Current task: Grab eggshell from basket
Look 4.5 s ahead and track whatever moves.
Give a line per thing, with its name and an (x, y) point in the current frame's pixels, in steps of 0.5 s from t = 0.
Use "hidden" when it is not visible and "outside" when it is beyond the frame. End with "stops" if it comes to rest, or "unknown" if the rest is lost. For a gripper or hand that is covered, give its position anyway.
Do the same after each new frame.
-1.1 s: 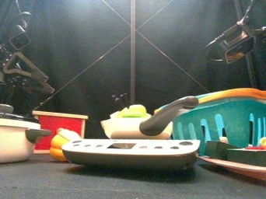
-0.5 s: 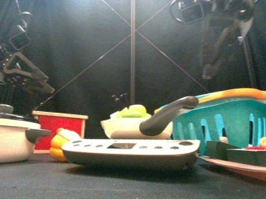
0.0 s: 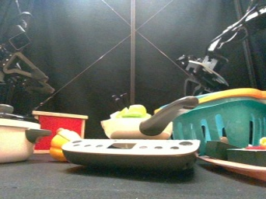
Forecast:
robot's right gripper: (194, 101) (197, 121) (199, 129) (199, 136) (200, 133) (202, 134) (203, 135) (203, 128) (206, 128) (204, 134)

